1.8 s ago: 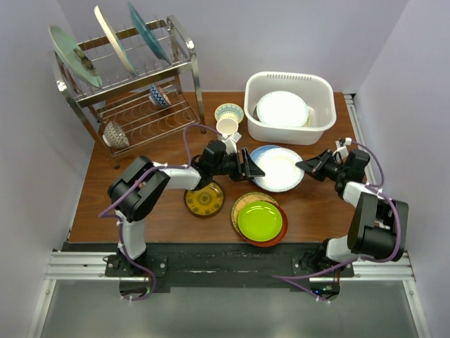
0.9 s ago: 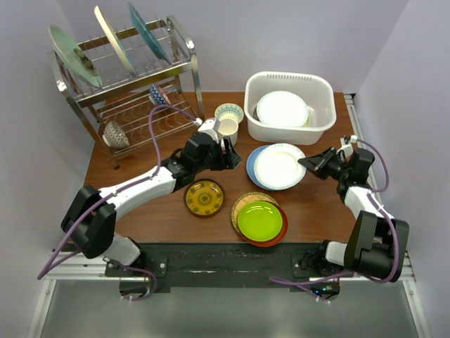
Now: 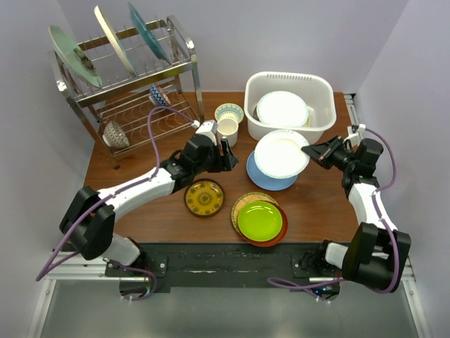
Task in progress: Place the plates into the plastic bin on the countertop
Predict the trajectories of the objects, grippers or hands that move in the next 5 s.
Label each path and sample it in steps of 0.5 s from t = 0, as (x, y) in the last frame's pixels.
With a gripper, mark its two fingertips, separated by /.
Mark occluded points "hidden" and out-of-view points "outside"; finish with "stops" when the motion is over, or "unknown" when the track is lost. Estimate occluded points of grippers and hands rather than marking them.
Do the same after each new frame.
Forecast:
white plate: (282, 154) (287, 132) (287, 120) (285, 112) (283, 103) (283, 102) (279, 104) (281, 105) (283, 108) (289, 110) (284, 109)
robot's left gripper: (221, 161)/(237, 160) (223, 166)/(239, 166) (225, 170)/(240, 170) (223, 175)/(238, 175) (221, 183)/(236, 183) (222, 184)/(237, 184) stops
robot's right gripper: (302, 148)/(303, 148) (308, 125)/(308, 126) (304, 117)/(304, 118) (306, 101)/(306, 101) (302, 102)/(302, 102) (301, 100)/(301, 101) (297, 101)/(297, 101) (297, 100)/(299, 104) (297, 99)/(303, 108) (307, 95)/(317, 105) (302, 107)/(313, 117)

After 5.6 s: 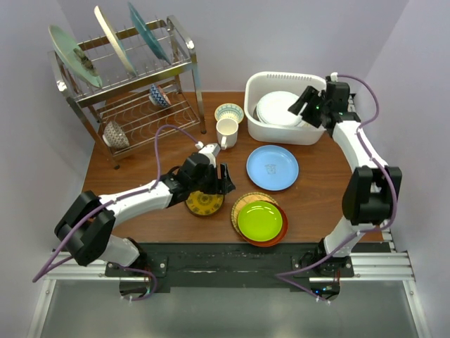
light blue plate: (272, 168) (272, 168) (272, 168) (272, 168) (272, 168) (271, 168) (268, 168) (267, 166) (268, 158) (268, 149) (269, 136)
robot's right gripper: (290, 109)/(302, 117) (288, 127)/(300, 134) (287, 152)/(300, 159) (290, 167)/(302, 174) (290, 177)/(298, 181) (289, 179)/(290, 179) (289, 177)/(289, 177) (288, 175)/(288, 175) (287, 172)/(288, 172) (288, 165)/(289, 166) (290, 149)/(290, 149)

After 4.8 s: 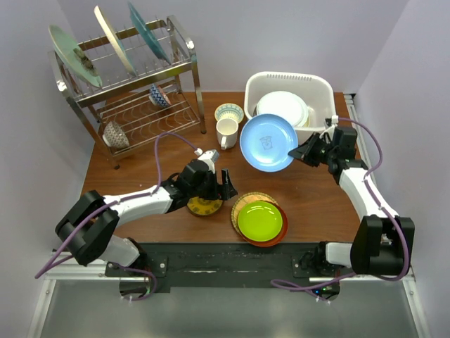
light blue plate: (269, 143) (270, 124) (272, 110) (274, 97) (281, 97) (282, 100) (281, 105) stops
robot's left gripper: (219, 191)/(237, 192) (219, 192)/(236, 193) (218, 194)/(236, 195) (217, 195)/(235, 196) (216, 196)/(234, 197) (214, 196)/(233, 197) (214, 196)/(232, 198) (214, 196)/(232, 198) (217, 196)/(234, 198) (223, 200)/(238, 202) (225, 204)/(239, 207)
robot's right gripper: (290, 153)/(290, 153) (292, 130)/(292, 131) (292, 121)/(292, 121) (294, 111)/(294, 111) (299, 109)/(300, 110) (300, 113)/(300, 114) (297, 113)/(302, 117) (297, 105)/(306, 115) (300, 93)/(309, 102) (292, 123)/(301, 131) (284, 159)/(293, 164)

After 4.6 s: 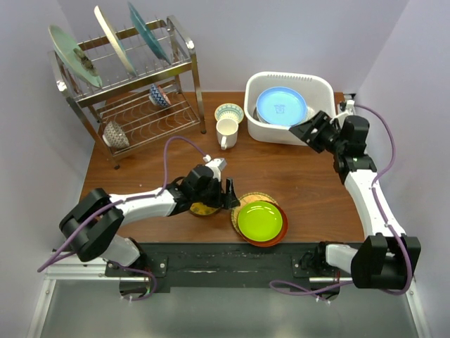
lime green plate: (259, 221) (259, 221) (259, 221) (259, 221) (259, 221) (259, 221) (260, 220) (265, 228) (251, 213) (232, 199) (207, 181)
dark red plate: (263, 224) (263, 224) (263, 224) (263, 224) (263, 224) (263, 224) (263, 223) (268, 232) (254, 216) (234, 201) (211, 183)
robot's left gripper: (224, 200)/(239, 203) (226, 205)/(240, 208) (230, 204)/(242, 206) (230, 194)/(243, 197) (232, 204)/(245, 208) (235, 202)/(247, 206) (242, 210)/(253, 215) (251, 215)/(251, 215) (239, 203)/(239, 203) (212, 190)/(212, 190) (186, 176)/(186, 176)
robot's right gripper: (290, 129)/(300, 136) (284, 163)/(292, 169) (279, 193)/(287, 197) (277, 195)/(285, 198) (277, 201)/(285, 204) (277, 203)/(284, 206) (277, 204)/(284, 207) (277, 205)/(284, 208) (275, 204)/(283, 207) (276, 206)/(284, 210) (278, 208)/(286, 213)

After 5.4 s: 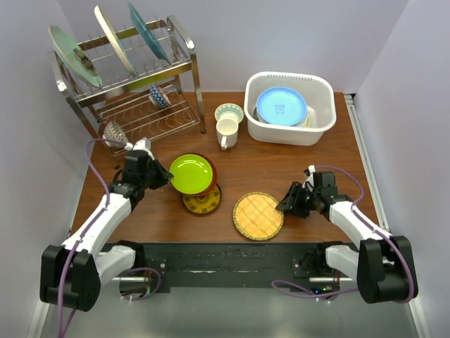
lime green plate: (191, 174) (175, 177) (161, 179) (163, 183) stops
dark red plate: (194, 175) (179, 177) (165, 179) (167, 183) stops
woven bamboo plate: (258, 216) (258, 216) (255, 213) (257, 204) (256, 191) (255, 177) (257, 154) (261, 133) (267, 125) (273, 115) (277, 105)
robot's left gripper: (171, 175)/(171, 175) (156, 183)/(156, 183) (143, 187)/(143, 187) (146, 192)/(146, 192) (146, 193)/(146, 193) (145, 194)/(146, 193) (141, 199)/(150, 186) (140, 197)/(152, 182) (137, 184)/(151, 171) (143, 185)/(155, 173) (146, 181)/(158, 171)
robot's right gripper: (276, 208)/(284, 211) (275, 209)/(279, 211) (274, 207)/(276, 208) (276, 196)/(277, 196) (276, 182)/(277, 183) (275, 171)/(275, 171) (276, 147)/(277, 147) (282, 132)/(283, 132) (289, 124)/(290, 125) (294, 113)/(295, 114) (297, 106)/(297, 106)

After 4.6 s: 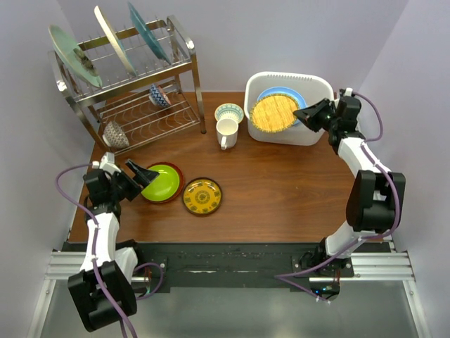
woven bamboo plate: (274, 113) (278, 102) (278, 101) (278, 102) (282, 107) stops
robot's left gripper: (144, 184)/(157, 173) (147, 181)/(159, 171) (150, 179)/(161, 171) (151, 180)/(162, 172) (152, 179)/(163, 172) (154, 179)/(165, 172) (154, 181)/(166, 174) (149, 186)/(162, 176) (144, 193)/(157, 180) (141, 194)/(154, 181) (147, 191)/(160, 180)
robot's right gripper: (295, 113)/(296, 113) (298, 103)/(298, 104) (297, 102)/(298, 103) (297, 102)/(297, 105) (298, 101)/(303, 112) (310, 86)/(318, 98) (290, 96)/(299, 106) (263, 127)/(273, 134) (240, 152)/(251, 157) (225, 169)/(236, 172) (221, 188)/(231, 190)

